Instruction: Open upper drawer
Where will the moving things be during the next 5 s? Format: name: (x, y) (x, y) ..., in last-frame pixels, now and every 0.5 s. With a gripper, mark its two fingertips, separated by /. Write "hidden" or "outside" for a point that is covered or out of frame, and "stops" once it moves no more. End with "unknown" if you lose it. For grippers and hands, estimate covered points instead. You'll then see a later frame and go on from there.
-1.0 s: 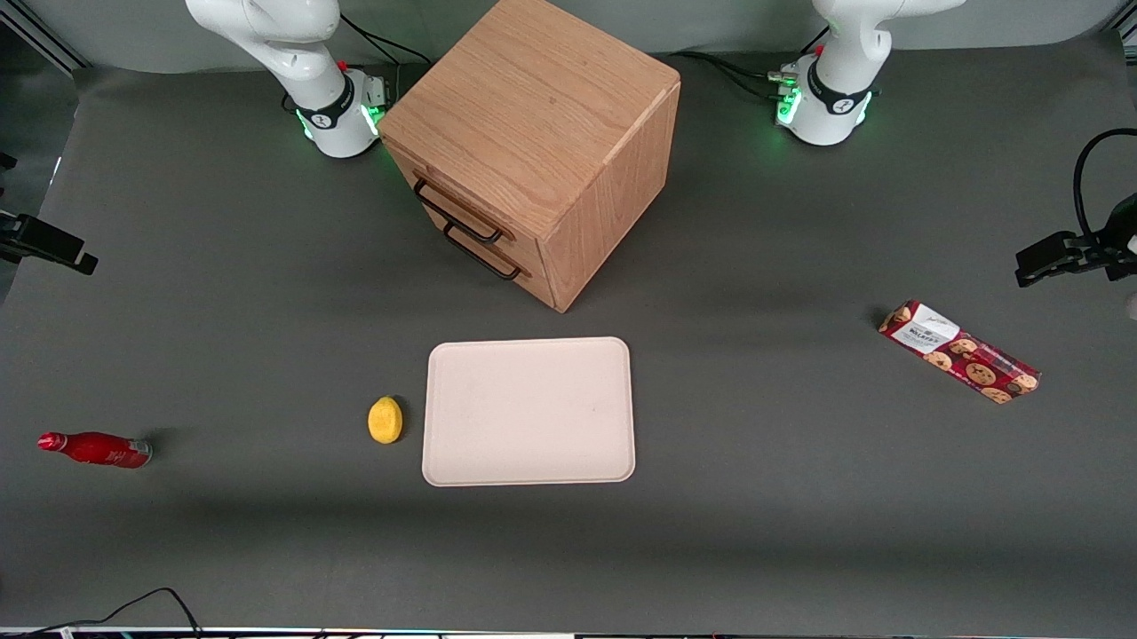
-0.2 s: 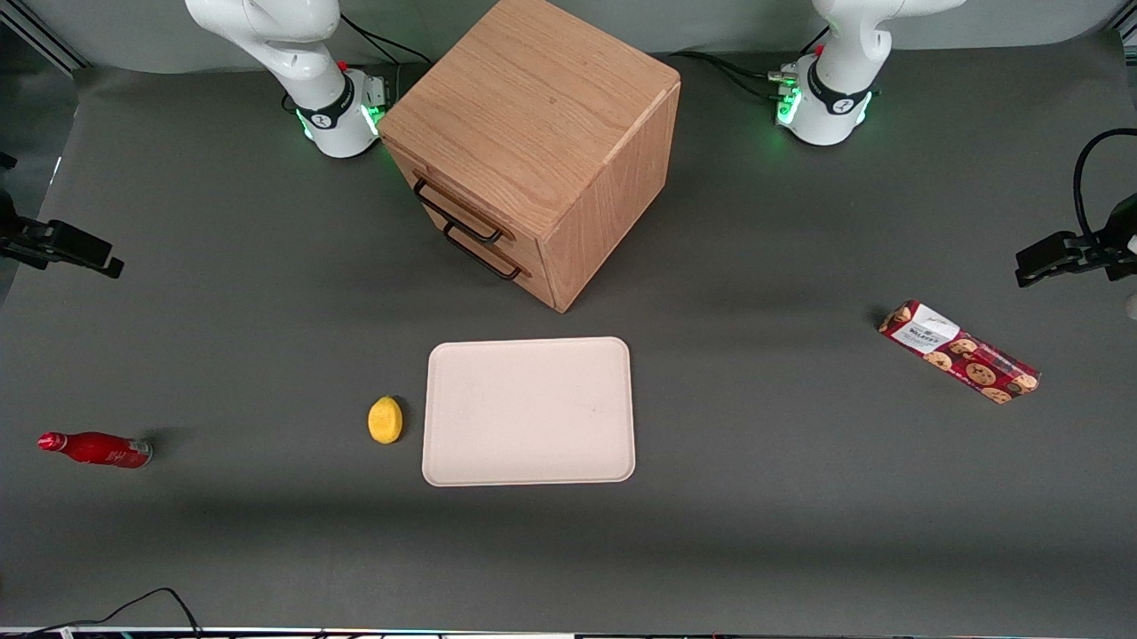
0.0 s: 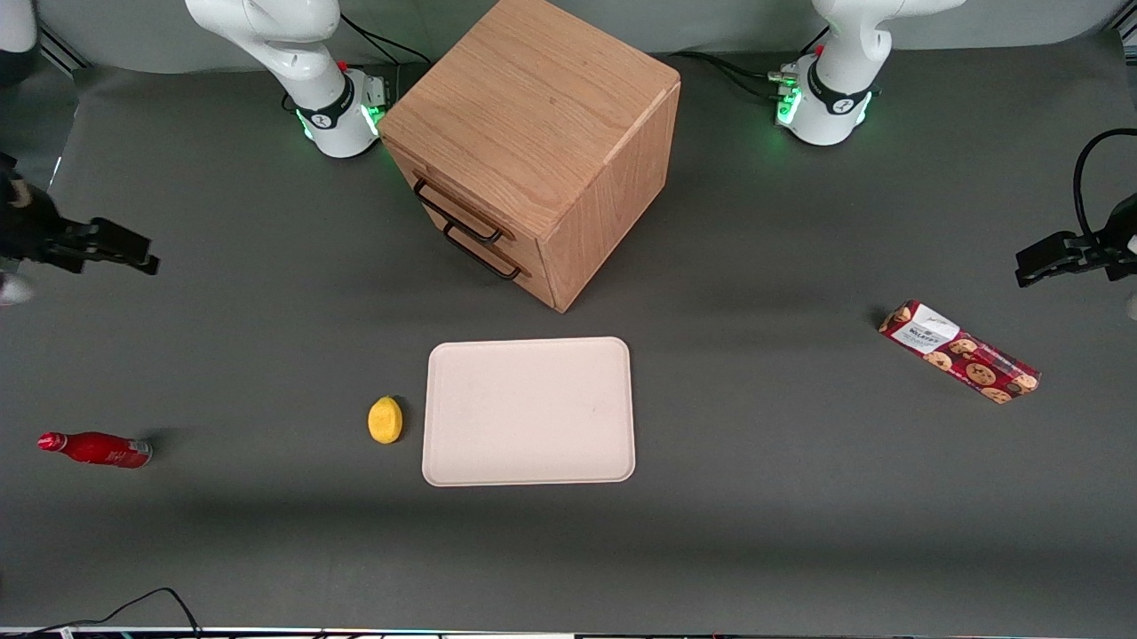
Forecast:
wooden upper drawer with black handle: (517, 142) (517, 142) (517, 142) (517, 142) (517, 142) (517, 142) (517, 142) (517, 142) (515, 145) (508, 154) (490, 174)
gripper: (86, 267)/(154, 269) (168, 276)/(233, 251) (302, 277)/(351, 234) (377, 266)/(414, 219) (406, 263)/(438, 216) (425, 258)/(455, 213) (428, 261)/(458, 217) (431, 263)/(461, 220) (432, 266)/(462, 223) (423, 276)/(455, 234) (397, 300)/(431, 259)

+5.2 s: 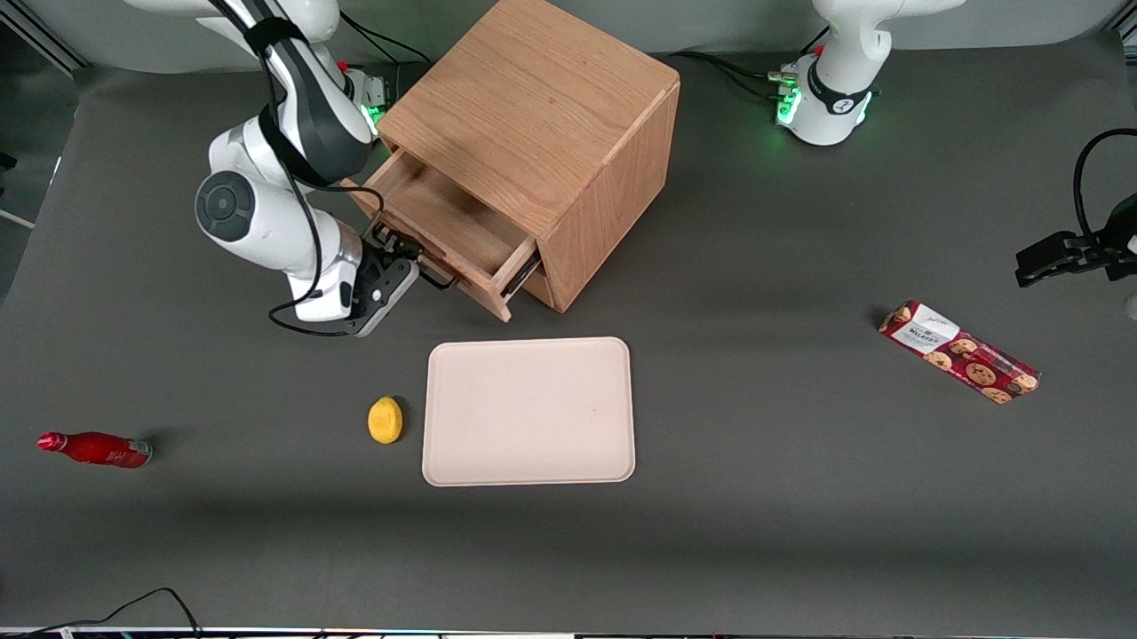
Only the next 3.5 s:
wooden upper drawer with black handle: (483, 183) (464, 205) (448, 225) (437, 239) (430, 249) stops
gripper: (386, 310)/(421, 269) (358, 337)/(396, 297) (333, 361)/(373, 323) (315, 378)/(357, 340) (307, 387)/(350, 349) (307, 387)/(349, 350) (286, 375)/(330, 337) (241, 368)/(293, 329)

